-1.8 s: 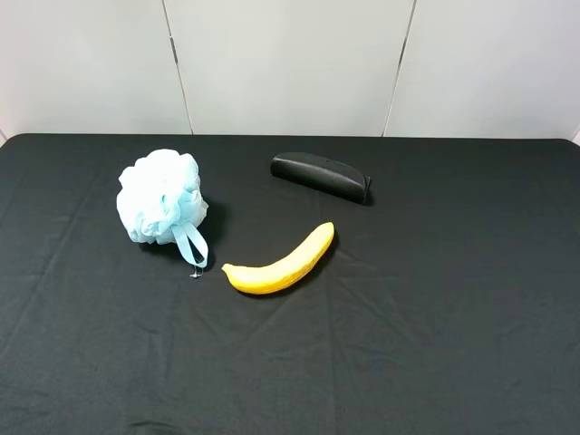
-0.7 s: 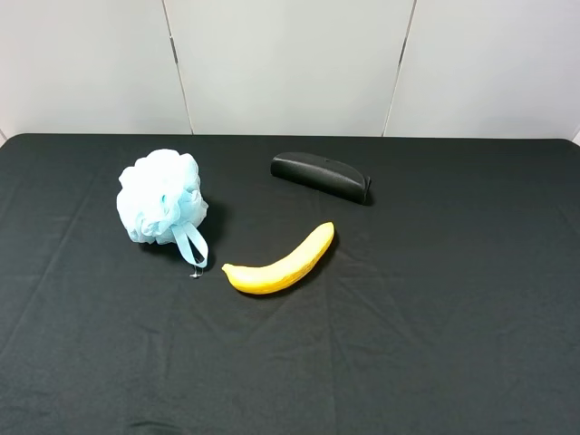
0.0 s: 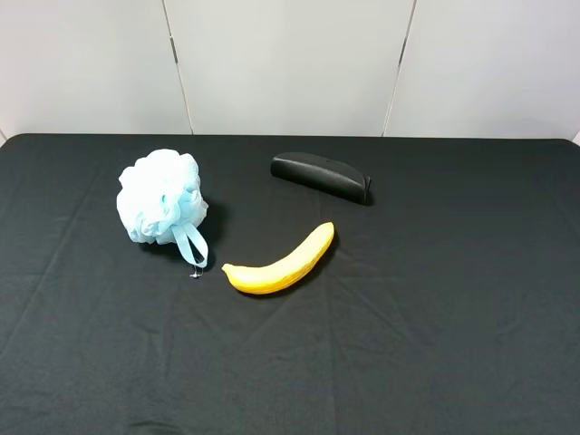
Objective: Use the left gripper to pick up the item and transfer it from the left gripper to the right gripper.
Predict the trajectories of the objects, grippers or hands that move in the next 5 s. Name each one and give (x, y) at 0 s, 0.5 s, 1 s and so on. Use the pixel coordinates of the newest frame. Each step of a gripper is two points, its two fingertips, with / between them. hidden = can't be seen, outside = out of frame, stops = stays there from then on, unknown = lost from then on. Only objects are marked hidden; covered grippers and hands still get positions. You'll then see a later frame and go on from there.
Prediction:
light blue bath pouf: (162, 200) (162, 200) (162, 200) (162, 200) (162, 200) (163, 200) (164, 200) (166, 196) (165, 182) (161, 153) (195, 134)
left gripper: outside outside outside outside (152, 190)/(81, 169) (168, 198)/(107, 179) (185, 206)/(132, 189) (171, 194)/(144, 185) (160, 175)/(149, 171) (155, 144)/(144, 142) (182, 122)/(170, 122)

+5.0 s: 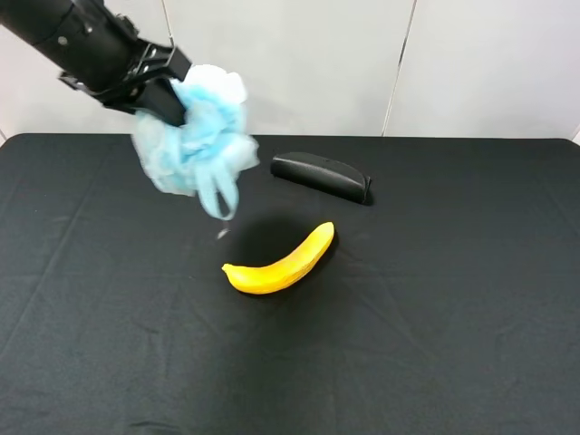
light blue bath pouf: (195, 134) (264, 150) (312, 158) (325, 156) (327, 154) (331, 146) (333, 150) (332, 155) (330, 164) (328, 172) (327, 174)
left gripper: (182, 122)/(170, 122) (247, 135)/(234, 135) (290, 141)/(277, 142) (302, 138)/(289, 139) (304, 138)/(292, 139) (312, 131)/(298, 134) (331, 129)/(316, 132) (337, 128)/(321, 133) (347, 126)/(297, 145) (357, 125)/(274, 157) (348, 139)/(267, 163)
right gripper: outside outside outside (420, 246)/(468, 148) (355, 220)/(403, 134) (320, 201)/(376, 108) (275, 213)/(338, 111) (288, 217)/(312, 167) (289, 222)/(307, 183) (290, 227)/(303, 198) (290, 228)/(303, 199)

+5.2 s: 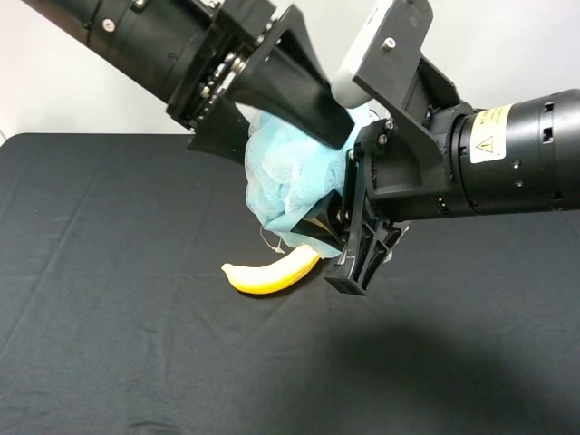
light blue bath pouf: (326, 174) (323, 171) (322, 170) (320, 170) (319, 169) (320, 172) (321, 175) (391, 188) (463, 192) (456, 203) (437, 210)
left gripper: (345, 142)/(265, 164) (221, 60)/(169, 98) (82, 33)/(29, 58) outside outside outside outside outside outside outside outside
right gripper: (290, 228)/(303, 199) (289, 226)/(302, 197) (287, 226)/(300, 197) (285, 225)/(298, 196) (284, 224)/(297, 195) (282, 223)/(296, 195) (281, 222)/(296, 196) (352, 219)/(362, 199) (422, 211)/(429, 198) (425, 210)/(438, 197) (428, 193)/(457, 177)

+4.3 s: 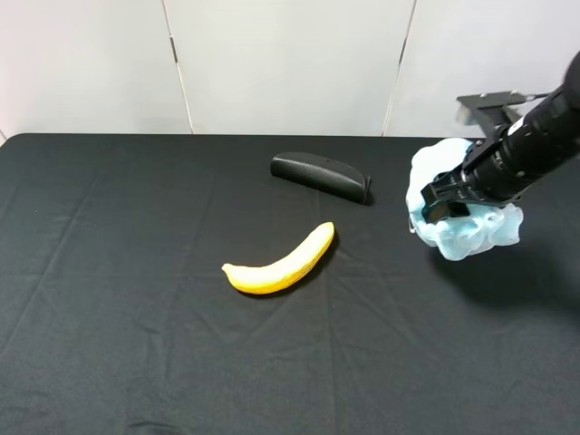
light blue bath pouf: (463, 200) (444, 207) (425, 215) (409, 220) stops
right gripper: (424, 216)/(430, 204) (427, 199)/(450, 184) (430, 183)/(470, 164) (432, 169)/(486, 148) outside outside outside outside outside outside outside

